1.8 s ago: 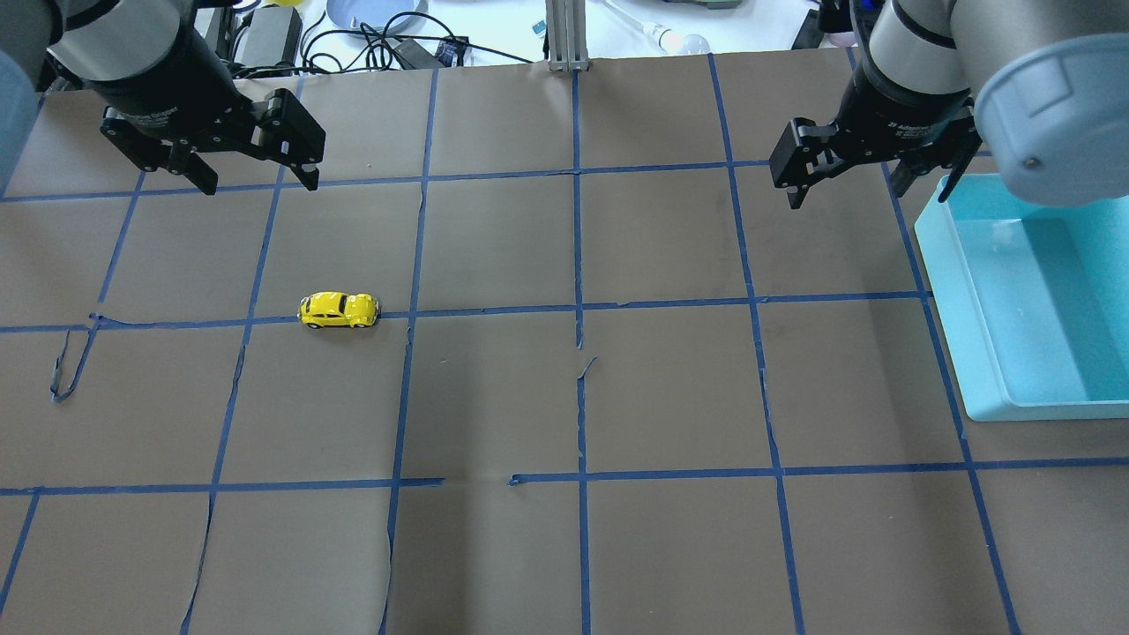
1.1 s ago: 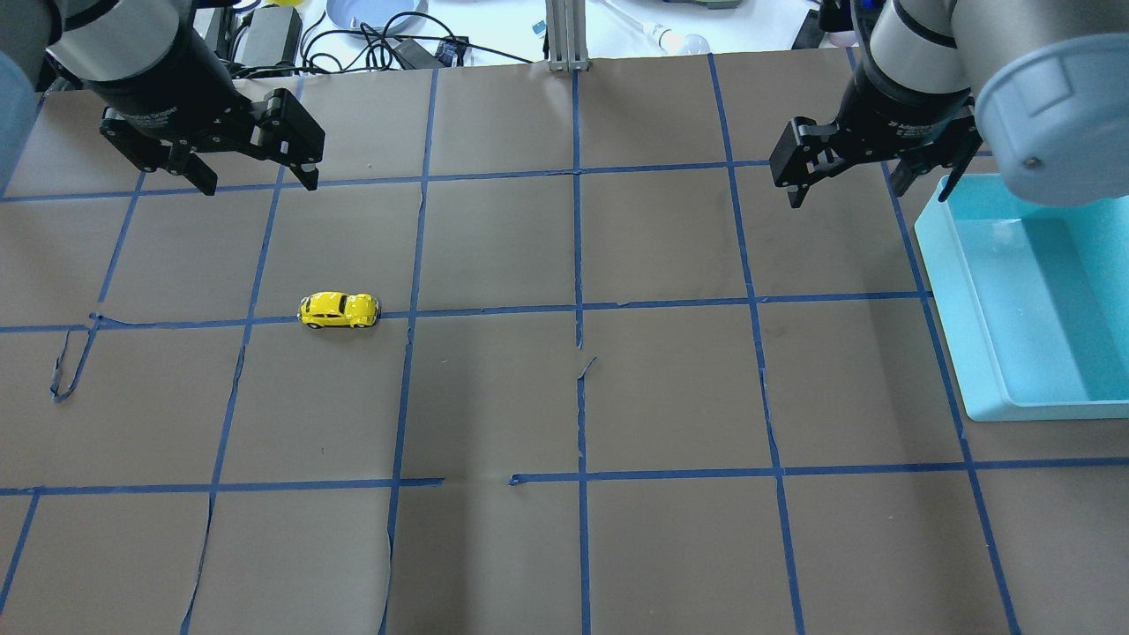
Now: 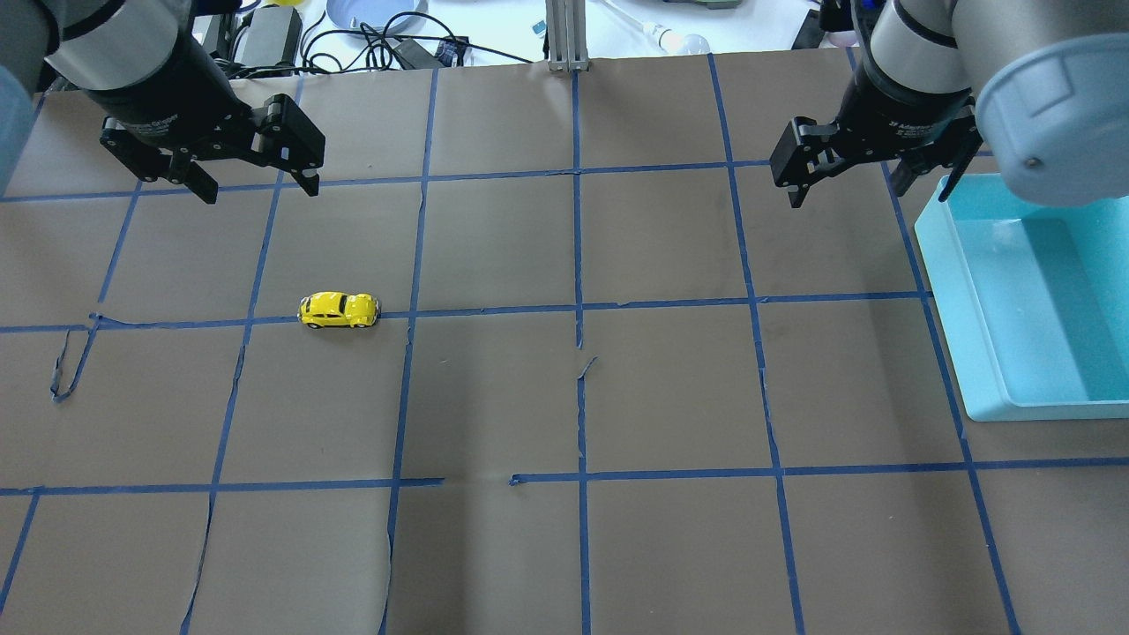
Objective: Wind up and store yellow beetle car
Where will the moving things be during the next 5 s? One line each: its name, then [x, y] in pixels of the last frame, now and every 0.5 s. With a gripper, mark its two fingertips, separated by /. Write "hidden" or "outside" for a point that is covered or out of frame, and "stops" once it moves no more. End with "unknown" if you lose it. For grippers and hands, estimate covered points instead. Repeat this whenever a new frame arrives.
robot's left gripper: [220, 196]/[313, 188] [220, 195]/[314, 187] [217, 195]/[311, 186] [217, 197]/[311, 189] [221, 201]/[315, 193] [237, 204]/[327, 201] [299, 223]/[357, 259] [334, 239]/[347, 295] [343, 255]/[336, 306] [344, 268]/[336, 317] [340, 276]/[333, 320]

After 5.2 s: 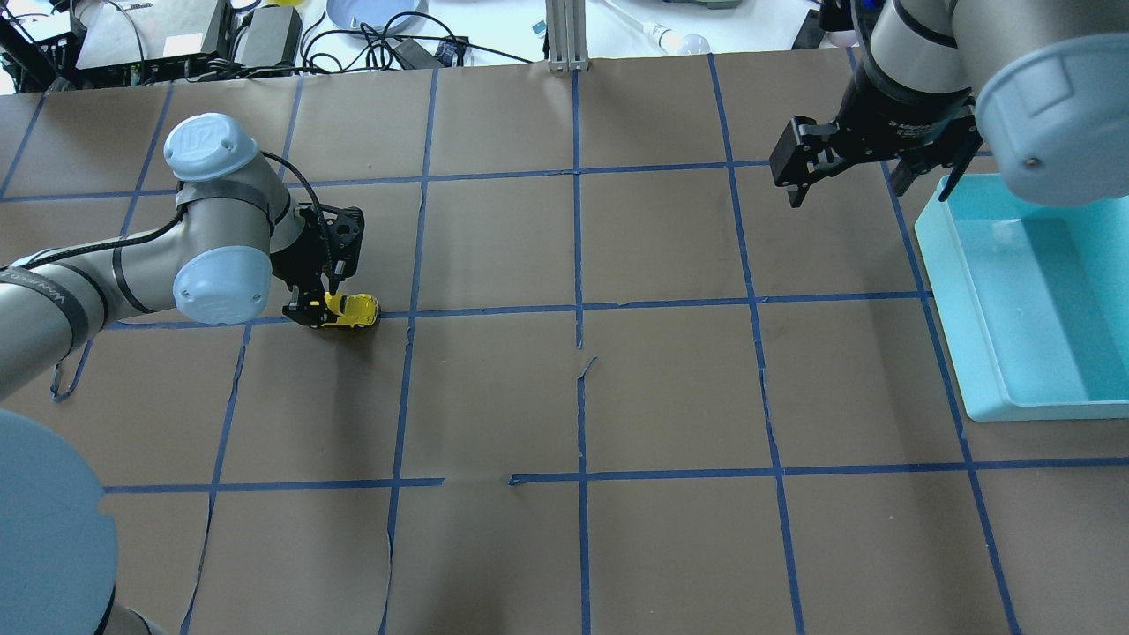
yellow beetle toy car: [339, 310] [337, 309] [320, 309] [303, 311] [280, 312] [273, 314] [338, 309] [500, 300] [667, 291] [785, 284] [796, 284]
robot's left gripper: [337, 280]/[330, 320] [334, 292]/[329, 316] [320, 294]/[315, 317] [301, 296]/[297, 319] [275, 300]/[271, 323] [265, 300]/[261, 324] [258, 275]/[250, 329] [257, 274]/[249, 327] [271, 251]/[270, 306] [279, 163]/[307, 215] [255, 145]/[329, 170]
robot's right gripper: [797, 199]/[891, 188] [797, 200]/[892, 189] [797, 199]/[891, 189] [797, 199]/[891, 189] [797, 199]/[892, 189] [795, 199]/[890, 189] [791, 201]/[885, 190] [792, 200]/[886, 189] [795, 203]/[889, 191] [803, 203]/[896, 193] [819, 207]/[898, 180]

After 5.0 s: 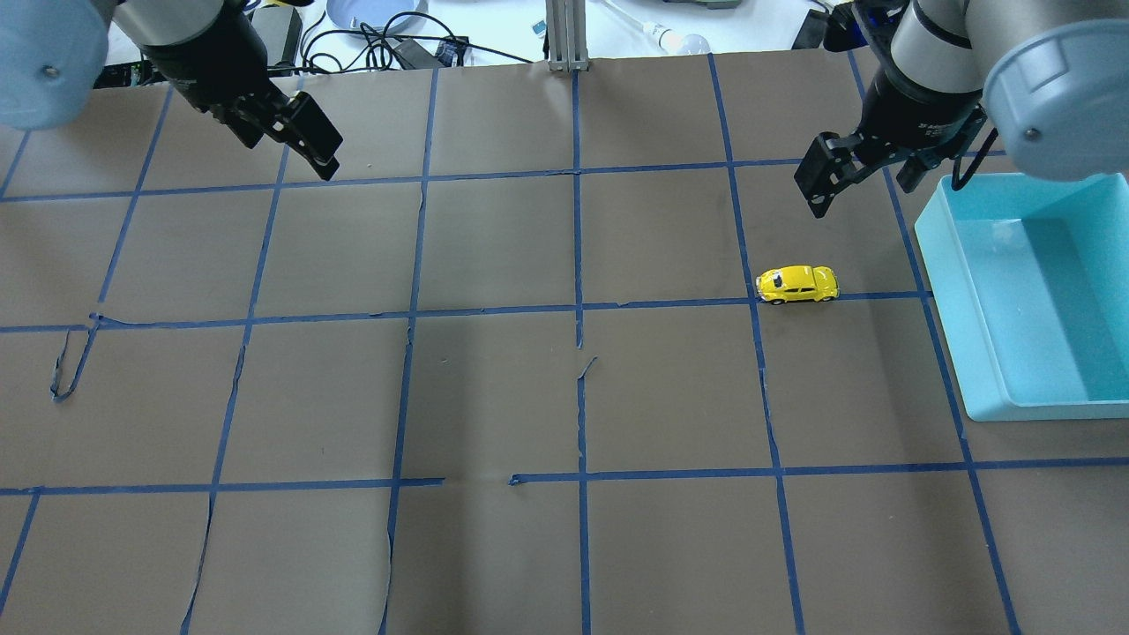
yellow beetle toy car: [796, 284] [796, 284] [796, 284] [796, 284] [796, 284] [796, 284] [796, 284] [817, 248] [928, 154] [965, 198] [1001, 241]
robot's left gripper: [259, 145]/[330, 173] [233, 166]/[325, 161] [235, 165]/[328, 157] [232, 159]/[325, 152] [233, 158]/[326, 151] [229, 156]/[323, 149] stops
robot's right gripper: [818, 207]/[899, 182] [792, 218]/[839, 169] [793, 263]/[808, 205] [807, 275]/[808, 220] [804, 284]/[802, 232] [800, 298]/[798, 248] [799, 298]/[797, 270] [814, 257]/[811, 229] [951, 164]/[948, 132] [1063, 203]/[1052, 173] [1044, 272]/[1032, 244]

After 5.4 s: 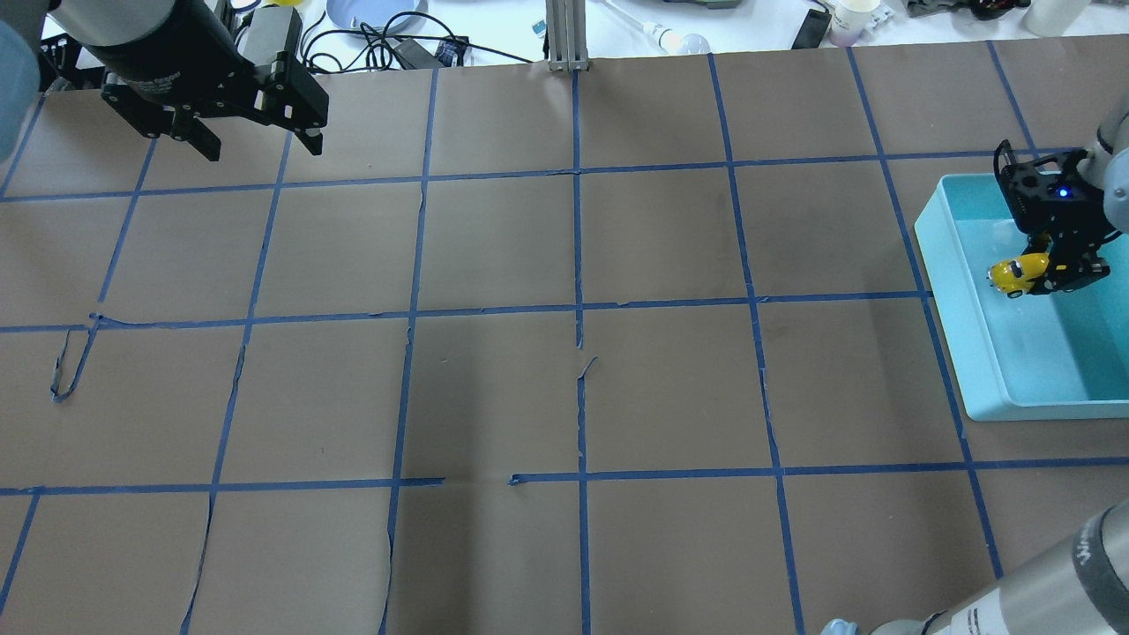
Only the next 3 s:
yellow beetle toy car: [1028, 273] [1024, 286] [1020, 298] stops
robot's right gripper: [1041, 299]/[1029, 272] [1035, 301]/[1020, 258] [1068, 260]/[1069, 198] [1052, 205]/[1106, 161] [911, 154]/[1000, 143] [801, 166]/[894, 168] [790, 182]/[883, 184]

